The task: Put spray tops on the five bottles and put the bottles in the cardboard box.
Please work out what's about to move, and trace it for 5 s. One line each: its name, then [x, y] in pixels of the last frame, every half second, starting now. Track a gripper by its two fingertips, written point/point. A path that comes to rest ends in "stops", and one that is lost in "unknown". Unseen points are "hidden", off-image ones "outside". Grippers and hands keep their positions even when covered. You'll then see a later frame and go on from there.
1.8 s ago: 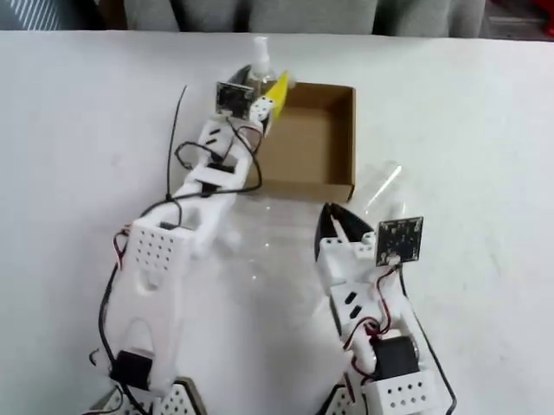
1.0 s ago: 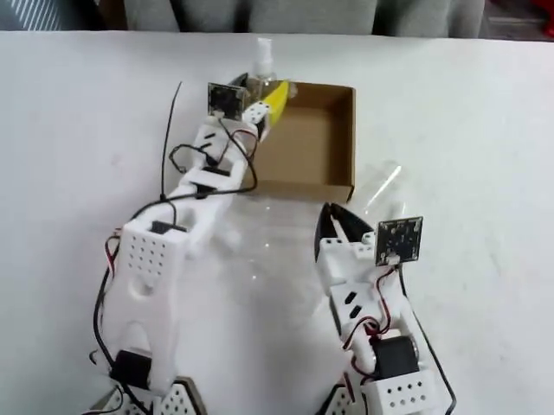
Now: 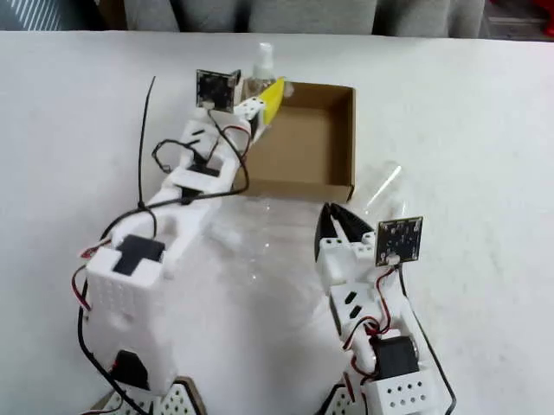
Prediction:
clear plastic bottle: [271, 280] [271, 280] [271, 280] [271, 280] [271, 280] [271, 280] [271, 280] [268, 285] [267, 287] [244, 282] [199, 261]
left gripper: [241, 70]/[283, 77] [244, 95]/[266, 99] [235, 118]/[241, 121] [199, 190]/[207, 193] [151, 223]/[160, 224] [134, 222]/[144, 221] [95, 223]/[104, 221] [95, 223]/[104, 221] [95, 223]/[104, 221] [94, 224]/[102, 222] [74, 225]/[82, 222]
right gripper: [326, 203]/[332, 203] [326, 203]/[332, 203] [326, 203]/[332, 203] [335, 202]/[341, 202] [340, 214]/[348, 214] [293, 245]/[301, 239] [275, 265]/[286, 254] [277, 271]/[292, 256] [277, 273]/[293, 255] [246, 268]/[261, 251] [198, 261]/[213, 244]

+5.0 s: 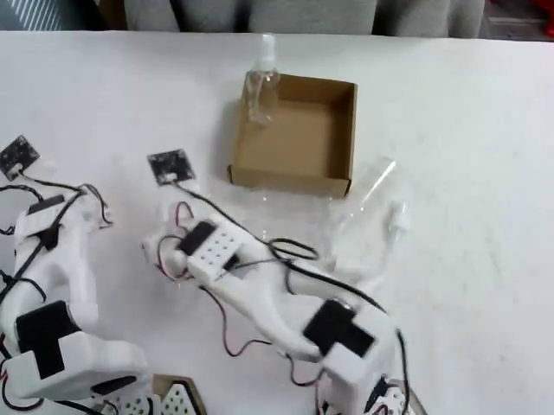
clear plastic bottle: [199, 261] [196, 254] [195, 251] [195, 251] [195, 251] [195, 251] [192, 250] [188, 250] [186, 250] [176, 246] [154, 240]
left gripper: [74, 225]/[82, 222] [74, 225]/[82, 222] [91, 219]/[100, 217] [144, 200]/[154, 198] [152, 191]/[194, 182] [156, 221]/[201, 206] [159, 242]/[206, 224] [162, 251]/[206, 233] [166, 253]/[207, 236] [159, 243]/[200, 229] [139, 233]/[178, 227]
right gripper: [198, 261]/[213, 244] [203, 230]/[219, 214] [305, 192]/[325, 185] [336, 207]/[357, 204] [336, 207]/[357, 204] [336, 206]/[357, 203] [336, 205]/[357, 202] [336, 205]/[357, 201] [336, 205]/[357, 201] [330, 206]/[352, 201] [316, 207]/[338, 201]

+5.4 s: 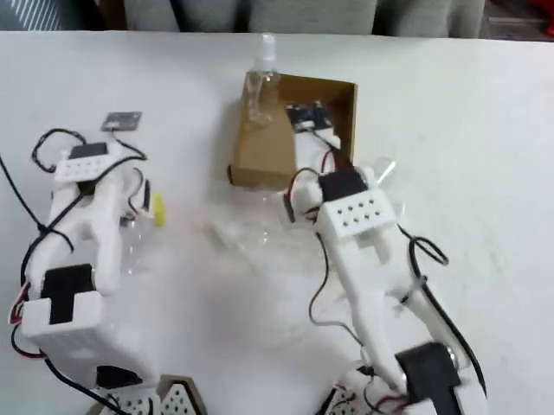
clear plastic bottle: [136, 235] [136, 233] [136, 232] [136, 232] [136, 232] [136, 232] [136, 232] [136, 232] [143, 228] [159, 230] [168, 217]
white spray top: [228, 239] [221, 235] [215, 232] [211, 230] [206, 227] [204, 226] [203, 225] [197, 217] hidden hidden hidden
left gripper: [123, 225]/[160, 226] [122, 222]/[159, 222] [121, 219]/[158, 219] [121, 219]/[158, 219] [121, 219]/[158, 219] [121, 219]/[158, 219] [121, 219]/[158, 219] [121, 219]/[158, 219] [127, 217]/[164, 217] [141, 218]/[180, 220] [150, 202]/[190, 204]
right gripper: [305, 208]/[326, 201] [264, 226]/[285, 211] [223, 243]/[244, 221] [219, 241]/[238, 219] [214, 238]/[229, 217] [213, 236]/[226, 220] [212, 235]/[222, 222] [204, 227]/[214, 215] [219, 205]/[231, 195] [256, 174]/[272, 165] [259, 132]/[285, 123]

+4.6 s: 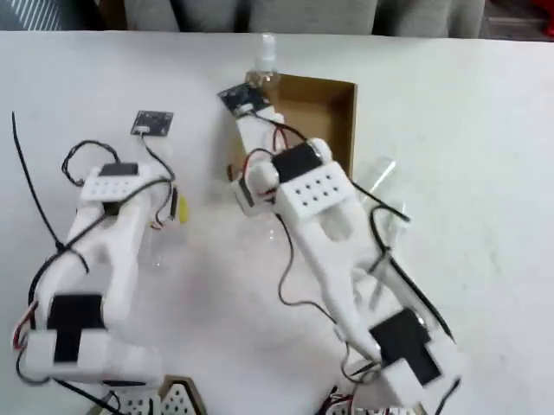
clear plastic bottle: [163, 231] [170, 213] [177, 195] [198, 202] [217, 213] stops
white spray top: hidden hidden [274, 80] [280, 70] [255, 91] [241, 127] [235, 138] [230, 146] [225, 154] [222, 165] [225, 172]
left gripper: [145, 219]/[183, 221] [152, 198]/[192, 200] [159, 178]/[200, 179] [183, 174]/[227, 186] [206, 183]/[249, 200] stops
right gripper: [264, 168]/[281, 159] [258, 123]/[286, 113] [252, 79]/[291, 68] [258, 57]/[302, 54] [231, 84]/[276, 82] [218, 121]/[259, 111] [215, 132]/[251, 122] [210, 141]/[245, 131] [205, 150]/[238, 140] [203, 161]/[234, 152] [207, 171]/[239, 159]

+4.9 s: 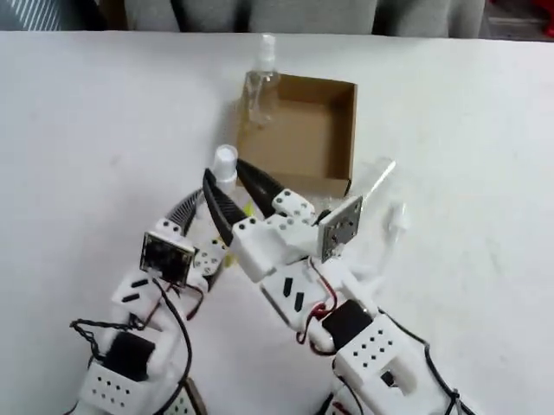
clear plastic bottle: [218, 216] [219, 216] [213, 212] [190, 195] [205, 191] [214, 201] [217, 207] [214, 210] [215, 210] [228, 173] [248, 128]
white spray top: [225, 171] [226, 173] [212, 172] [154, 161] [160, 164] [180, 169] [188, 176] [187, 185] [197, 185] [214, 136] [234, 86]
left gripper: [208, 187]/[250, 203] [208, 187]/[250, 203] [199, 184]/[241, 197] [165, 174]/[208, 174] [177, 172]/[221, 172] [187, 179]/[238, 182] [188, 186]/[244, 190] [182, 194]/[243, 197] [186, 191]/[245, 198] [206, 148]/[257, 157] [229, 104]/[275, 109]
right gripper: [207, 169]/[237, 159] [209, 180]/[248, 159] [222, 189]/[261, 165] [258, 204]/[266, 200] [214, 256]/[220, 252] [213, 251]/[219, 246] [212, 250]/[219, 245] [211, 251]/[218, 247] [217, 251]/[224, 246] [262, 243]/[268, 239] [309, 236]/[315, 233]

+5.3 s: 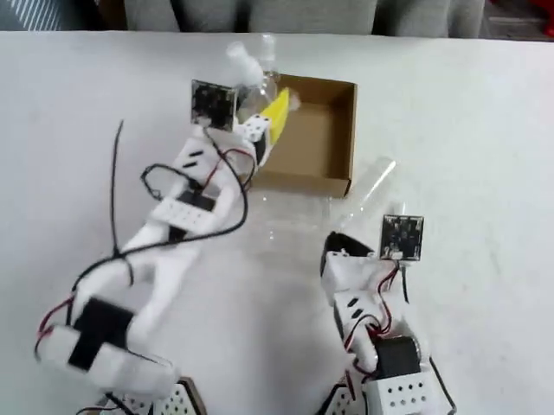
clear plastic bottle: [261, 107] [258, 117] [258, 125] [259, 129] stops
white spray top: [247, 67] [247, 78] [254, 88] [256, 92] stops
left gripper: [242, 86]/[287, 88] [240, 96]/[283, 98] [243, 103]/[284, 106] [245, 106]/[285, 111] [245, 108]/[295, 122] [244, 109]/[311, 138] [241, 109]/[314, 144] [233, 116]/[306, 149] [212, 142]/[275, 167] [183, 182]/[191, 182] [153, 216]/[161, 216]
right gripper: [330, 233]/[335, 232] [330, 233]/[335, 232] [330, 233]/[335, 232] [330, 233]/[335, 232] [330, 233]/[335, 232] [330, 233]/[335, 232] [330, 233]/[335, 232] [330, 233]/[335, 232] [330, 233]/[335, 232] [337, 232]/[343, 230] [368, 224]/[376, 225]

